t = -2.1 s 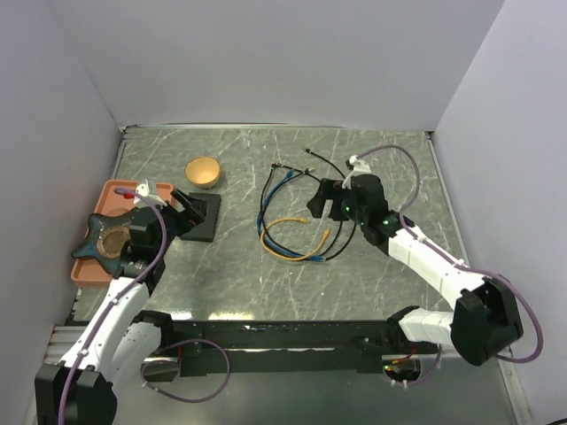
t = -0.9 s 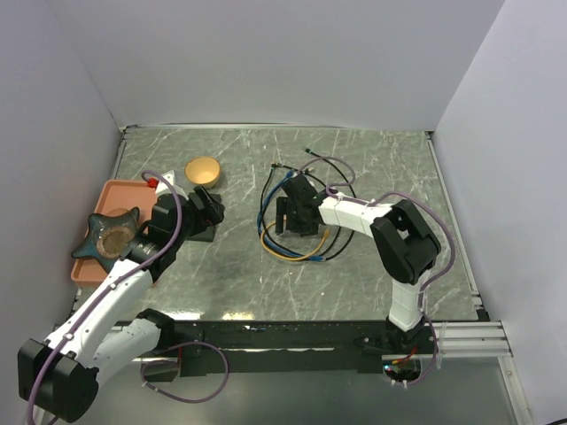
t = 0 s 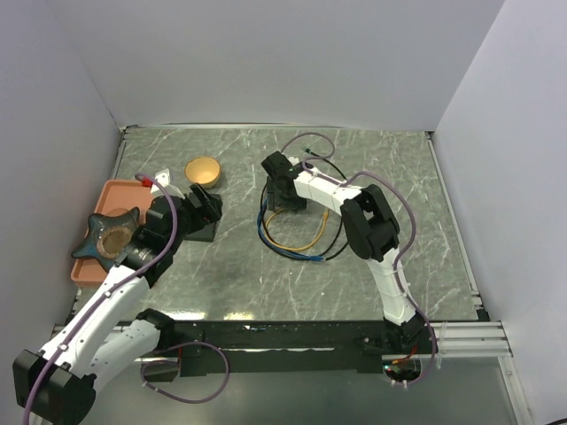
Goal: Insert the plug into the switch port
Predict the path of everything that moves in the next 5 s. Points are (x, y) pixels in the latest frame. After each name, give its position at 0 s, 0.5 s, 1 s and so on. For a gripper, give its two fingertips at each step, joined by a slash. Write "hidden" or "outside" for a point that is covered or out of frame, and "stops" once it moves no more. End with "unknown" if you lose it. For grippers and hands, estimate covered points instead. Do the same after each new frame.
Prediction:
yellow network cable: (296, 228) (304, 222) (311, 207) (314, 203) (320, 229) (321, 236) (321, 236) (320, 236) (320, 236) (320, 236) (317, 230)
blue network cable: (282, 221) (284, 219) (287, 217) (295, 217) (306, 220) stops
black network cable: (299, 212) (301, 211) (305, 208) (311, 206) (320, 209) stops
robot's right gripper: (276, 210)/(297, 210) (280, 212)/(286, 211) (287, 216)/(287, 216) (294, 176)/(294, 176) (293, 235)/(301, 232) (276, 213)/(290, 208) (290, 228)/(306, 224) (292, 232)/(292, 232) (284, 215)/(295, 213) (287, 232)/(297, 231) (289, 232)/(289, 232)

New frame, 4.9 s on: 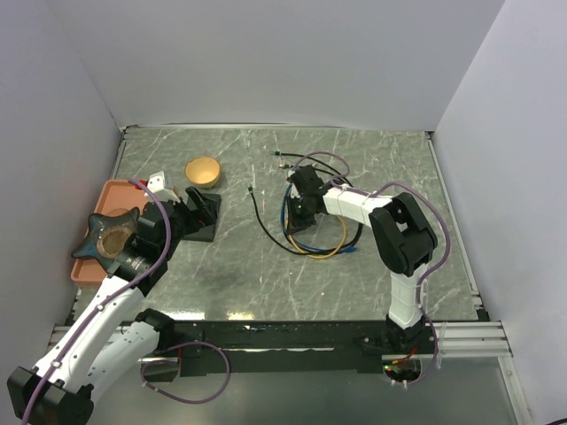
yellow network cable: (317, 234) (323, 209) (367, 192) (334, 232) (304, 247) (301, 247) (287, 247) (277, 244) stops
black network cable: (311, 206) (313, 196) (336, 207) (331, 220) (322, 222) (322, 221) (318, 218) (314, 216) stops
robot's left gripper: (188, 210)/(215, 201) (188, 211)/(215, 202) (189, 211)/(216, 202) (207, 207)/(231, 202) (236, 207)/(255, 210) (248, 208)/(255, 209) (247, 203)/(247, 203) (229, 199)/(229, 199) (224, 201)/(225, 201) stops
robot's right gripper: (289, 232)/(289, 232) (302, 183)/(302, 183) (349, 160)/(349, 160) (296, 210)/(296, 210) (262, 227)/(262, 227) (257, 228)/(257, 228) (253, 229)/(266, 214) (241, 216)/(262, 201) (236, 217)/(251, 205) (229, 219)/(241, 208) (228, 216)/(236, 210)

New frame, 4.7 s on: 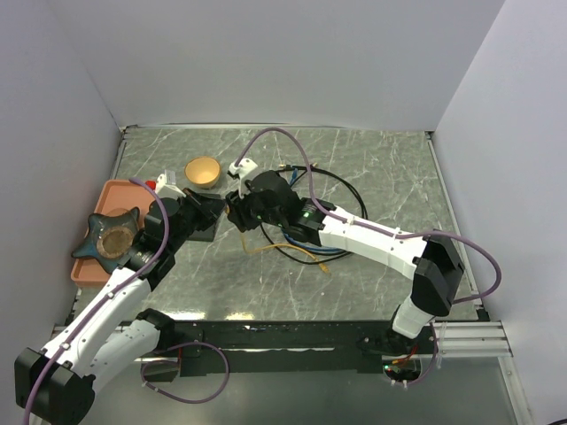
yellow network cable: (275, 244) (275, 244) (278, 245) (285, 250) stops
robot's left gripper: (224, 201)/(225, 200) (225, 201)/(225, 200) (212, 205)/(227, 194) (170, 222)/(190, 207) (180, 231)/(202, 215) (172, 229)/(196, 213) (171, 223)/(196, 208) (176, 220)/(202, 206) (176, 223)/(202, 208) (178, 212)/(202, 198) (186, 215)/(209, 202)
robot's right gripper: (228, 217)/(237, 210) (229, 215)/(232, 213) (235, 214)/(235, 214) (257, 224)/(257, 224) (264, 239)/(264, 239) (259, 239)/(259, 239) (261, 235)/(261, 235) (262, 233)/(262, 233) (260, 238)/(260, 238) stops

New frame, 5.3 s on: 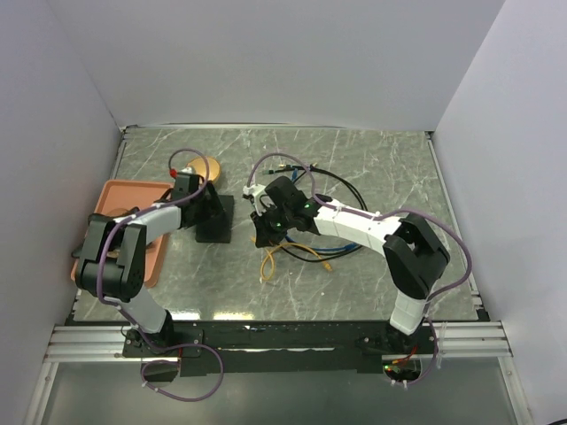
yellow network cable: (286, 254) (290, 253) (275, 242) (271, 243) (258, 250) (266, 243) (266, 242) (262, 248) (255, 255) (259, 253) (280, 236)
black network switch: (215, 219) (235, 220) (236, 220) (234, 219) (230, 217) stops
robot's left gripper: (199, 220)/(223, 210) (218, 222)/(242, 215) (208, 217)/(232, 208) (210, 218)/(234, 209) (209, 221)/(233, 211) (206, 220)/(230, 210) (206, 219)/(230, 209) (206, 218)/(231, 210) (200, 231)/(225, 221) (190, 229)/(213, 216) (194, 221)/(217, 209)
robot's right gripper: (258, 244)/(258, 244) (269, 241)/(269, 241) (259, 227)/(259, 227) (257, 233)/(257, 233) (247, 241)/(247, 241) (264, 236)/(264, 236) (259, 231)/(259, 231) (253, 242)/(253, 242) (246, 250)/(246, 250) (252, 248)/(252, 248) (283, 222)/(283, 222)

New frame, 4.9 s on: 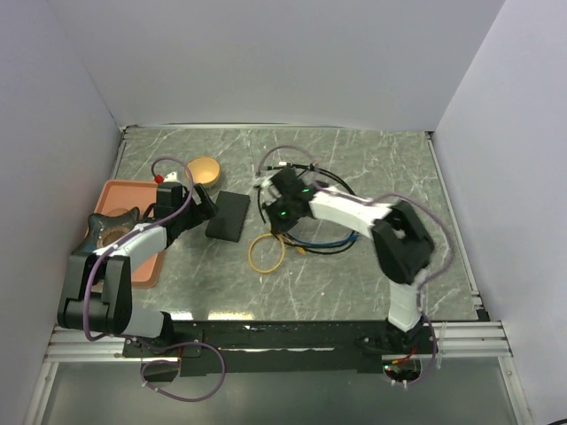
yellow network cable: (274, 246) (326, 166) (363, 194) (340, 208) (317, 222) (294, 235) (289, 236) (286, 236) stops
robot's left gripper: (194, 220)/(217, 209) (194, 221)/(218, 209) (193, 221)/(217, 209) (190, 211)/(214, 200) (196, 213)/(219, 203) (203, 213)/(224, 204) (217, 208)/(237, 202) (222, 209)/(240, 203) stops
robot's right gripper: (275, 232)/(275, 232) (337, 146)/(337, 146) (359, 159)/(359, 159) (308, 212)/(308, 212) (270, 236)/(270, 236) (265, 236)/(265, 236) (261, 238)/(261, 238) (258, 242)/(258, 242) stops

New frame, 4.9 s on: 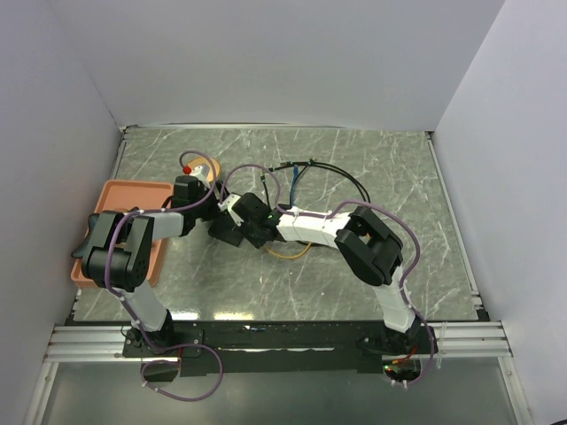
robot's left gripper: (222, 211)/(240, 205) (222, 211)/(239, 205) (222, 211)/(238, 205) (222, 212)/(237, 206) (223, 212)/(237, 207) (221, 213)/(235, 207) (219, 216)/(233, 210) (220, 217)/(231, 212) stops
robot's right gripper: (254, 240)/(254, 240) (251, 242)/(251, 242) (249, 242)/(249, 242) (248, 244)/(248, 244) stops

